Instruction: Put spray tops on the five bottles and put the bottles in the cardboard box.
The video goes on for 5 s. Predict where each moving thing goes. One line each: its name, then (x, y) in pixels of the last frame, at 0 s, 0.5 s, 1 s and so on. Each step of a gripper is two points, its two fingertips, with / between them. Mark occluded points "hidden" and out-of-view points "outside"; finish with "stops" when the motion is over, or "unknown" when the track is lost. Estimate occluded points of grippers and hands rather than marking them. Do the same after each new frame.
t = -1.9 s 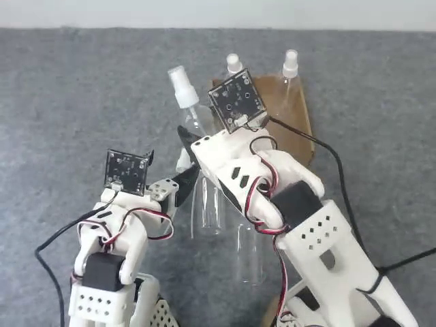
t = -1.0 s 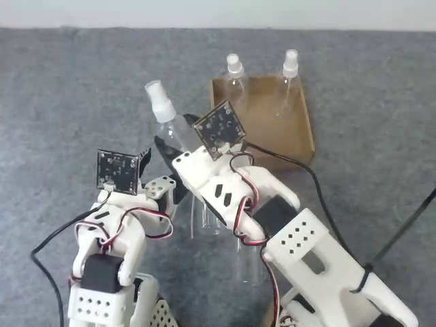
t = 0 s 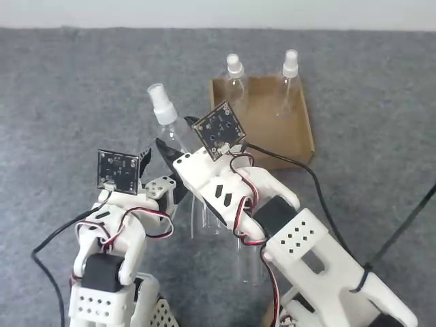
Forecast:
clear bottle with white spray top: (178, 136) (198, 138) (218, 140) (249, 104) (243, 109) (241, 109) (241, 109) (241, 109) (241, 109) (240, 109) (248, 104)
right gripper: (156, 138)/(186, 117) (173, 136)/(206, 118) (191, 134)/(227, 119) (230, 99)/(263, 92) (227, 106)/(256, 99) (225, 106)/(255, 99) (225, 106)/(255, 99) (225, 106)/(255, 99) (225, 106)/(255, 99) (226, 105)/(256, 99) (229, 104)/(262, 98)

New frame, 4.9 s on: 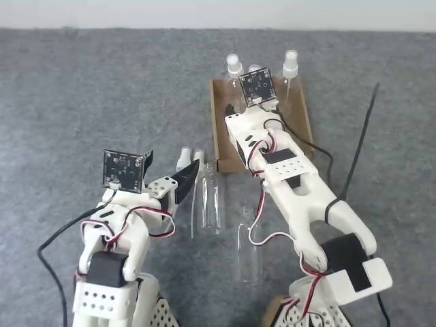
clear bottle with white spray top: (248, 104) (247, 105) (239, 107) (237, 108) (238, 114) (238, 112) (238, 108) (234, 113) stops
right gripper: (229, 104)/(262, 98) (229, 104)/(262, 98) (226, 105)/(255, 98) (225, 105)/(253, 98) (227, 112)/(253, 105) (225, 108)/(253, 104) (223, 101)/(251, 96) (220, 108)/(248, 103) (219, 111)/(246, 105) (219, 112)/(246, 106) (222, 112)/(251, 106)

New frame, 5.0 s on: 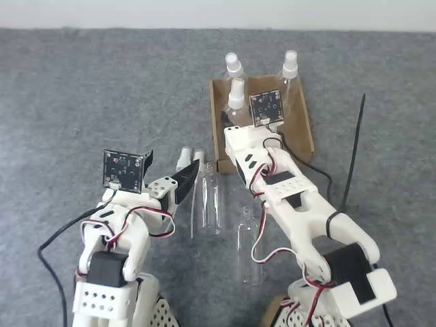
clear plastic bottle: (212, 200) (212, 200) (212, 200) (212, 200) (212, 200) hidden hidden hidden hidden hidden (334, 149)
white spray top with tube: (179, 183) (179, 183) (179, 183) (179, 183) (179, 183) (179, 183) (177, 182) (164, 179) (151, 176) stops
white spray top with tube: (196, 185) (196, 185) (196, 185) (196, 185) (196, 185) (196, 185) hidden hidden (175, 182) stops
left gripper: (153, 150)/(200, 159) (153, 150)/(200, 159) (153, 150)/(200, 159) (153, 150)/(200, 159) (141, 147)/(189, 154) (95, 137)/(146, 135) (92, 142)/(142, 139) (92, 142)/(142, 139) (91, 142)/(141, 139) (109, 144)/(155, 148) (132, 137)/(169, 147)
right gripper: (222, 112)/(251, 106) (221, 113)/(251, 108) (222, 116)/(256, 110) (224, 116)/(262, 110) (222, 129)/(264, 121) (190, 196)/(224, 180) (193, 211)/(224, 198) (194, 210)/(219, 197) (195, 208)/(214, 197) (205, 166)/(225, 153) (326, 158)/(347, 150)

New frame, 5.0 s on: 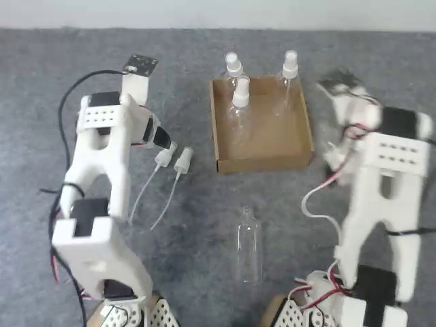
clear plastic bottle: (334, 149) (346, 163) (359, 177) (371, 191) (370, 193) hidden hidden (388, 178) (393, 178) stops
white spray top with tube: (151, 176) (148, 176) (144, 176) (141, 176) hidden hidden hidden hidden hidden hidden hidden
left gripper: (132, 137)/(169, 147) (135, 141)/(163, 149) (138, 145)/(158, 150) (140, 149)/(152, 152) (143, 181)/(155, 185) (147, 192)/(159, 195) stops
right gripper: (326, 158)/(347, 150) (337, 172)/(359, 164) (349, 185)/(371, 178) (361, 199)/(382, 193) (359, 203)/(380, 196) (360, 187)/(381, 180) (366, 183)/(388, 175) (373, 183)/(396, 175) (379, 177)/(401, 168) stops

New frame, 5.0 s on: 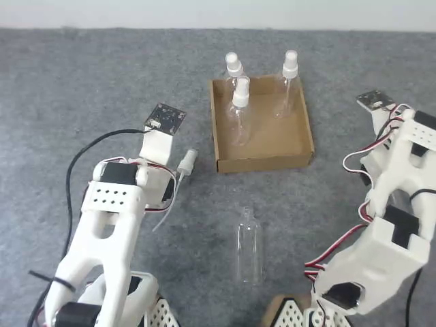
clear plastic bottle: (393, 181) (394, 183) (390, 181) (384, 178) (384, 178) (390, 172) (290, 160) (215, 178) (194, 191) (195, 194) (196, 194)
white spray top with tube: hidden hidden hidden hidden hidden hidden (108, 149) (99, 138) (98, 123) (113, 122) (130, 120)
left gripper: (148, 194)/(160, 198) (148, 194)/(160, 198) (148, 194)/(160, 198) (148, 194)/(160, 198) (148, 194)/(160, 198) (147, 193)/(159, 196) (108, 130)/(127, 129) (68, 99)/(91, 90) (57, 92)/(78, 80) (73, 90)/(95, 78) (93, 88)/(115, 77)
right gripper: (381, 178)/(401, 168) (382, 182)/(403, 173) (378, 181)/(399, 172) (372, 178)/(392, 168) (372, 181)/(392, 171) (377, 168)/(399, 160) (275, 160)/(300, 147) (193, 181)/(218, 163) (169, 194)/(193, 172) stops

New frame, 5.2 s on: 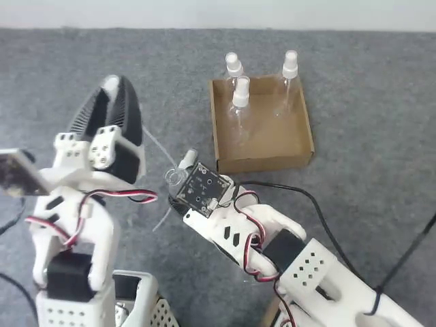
clear plastic bottle: (196, 194) (196, 195) (196, 197) (195, 195) (195, 194) (196, 193) (200, 188) (202, 185) (211, 169) (221, 153) (200, 120)
white spray top with tube: (136, 119) (121, 121) (154, 143) (165, 153) (173, 158) (178, 161) (183, 157) (186, 154) (200, 139) (214, 124) (193, 92)
left gripper: (101, 87)/(123, 76) (83, 90)/(105, 77) (129, 112)/(149, 106) (142, 121)/(162, 119) (153, 126)/(173, 125) (154, 128)/(178, 129) (133, 115)/(169, 118) (129, 111)/(161, 111) (129, 129)/(165, 128) (128, 146)/(168, 146) (163, 157)/(213, 174)
right gripper: (169, 198)/(193, 174) (170, 198)/(194, 174) (171, 202)/(195, 176) (165, 195)/(186, 166) (165, 188)/(184, 158) (167, 186)/(186, 158) (168, 174)/(190, 151) (171, 171)/(193, 148) (183, 153)/(209, 133) (196, 135)/(225, 117) (178, 111)/(209, 95)

